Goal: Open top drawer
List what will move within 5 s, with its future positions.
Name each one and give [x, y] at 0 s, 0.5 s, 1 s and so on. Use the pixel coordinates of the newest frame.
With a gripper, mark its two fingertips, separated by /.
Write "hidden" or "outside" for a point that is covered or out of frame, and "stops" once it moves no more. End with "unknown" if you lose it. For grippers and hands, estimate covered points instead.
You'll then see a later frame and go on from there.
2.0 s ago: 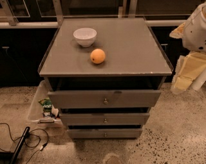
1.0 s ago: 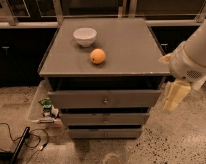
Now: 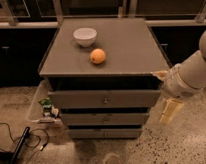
robot gripper with yellow fingers: [153, 74]/[164, 123] [144, 83]/[152, 126] [137, 87]/[142, 128] [133, 86]/[137, 125] [132, 84]/[137, 121] [132, 83]/[137, 118] [132, 81]/[138, 116] [131, 86]/[135, 111] [130, 89]/[133, 107] [130, 92]/[132, 103] [130, 93]/[131, 103]

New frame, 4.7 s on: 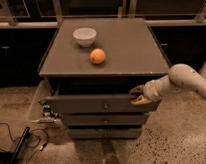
gray top drawer: [105, 92] [105, 93] [105, 93] [105, 94] [105, 94] [105, 94] [105, 95] [105, 95] [105, 98] [105, 101] [105, 101]
robot gripper with yellow fingers: [130, 93]/[131, 102] [130, 93]/[131, 103] [130, 94]/[131, 105] [130, 95]/[131, 106] [130, 95]/[131, 106] [131, 95]/[131, 106] [131, 95]/[132, 110] [134, 94]/[138, 121] [141, 99]/[144, 128] [144, 106]/[145, 128] [144, 106]/[145, 125]

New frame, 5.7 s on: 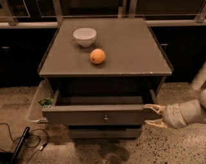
gray top drawer: [105, 101] [105, 101] [105, 101] [105, 101] [105, 101] [105, 101] [105, 101] [105, 103] [106, 106] stops
robot gripper with yellow fingers: [144, 106]/[145, 121] [145, 103]/[152, 132] [145, 100]/[159, 142] [143, 99]/[157, 140] [137, 96]/[151, 135] [135, 96]/[150, 133] [135, 100]/[144, 129] [137, 105]/[143, 126] [139, 111]/[142, 123] stops

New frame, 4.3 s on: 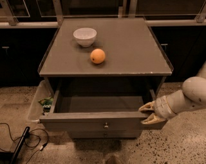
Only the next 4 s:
gray top drawer: [105, 106] [105, 105] [105, 106] [105, 107] [105, 109] [105, 112] [105, 116] stops
robot gripper with yellow fingers: [138, 111]/[141, 123] [139, 110]/[141, 122] [139, 111]/[145, 132] [144, 111]/[153, 144] [153, 124]/[162, 152] [164, 144]/[170, 158] [175, 163]/[179, 163] [167, 150]/[178, 163] [164, 135]/[176, 163]

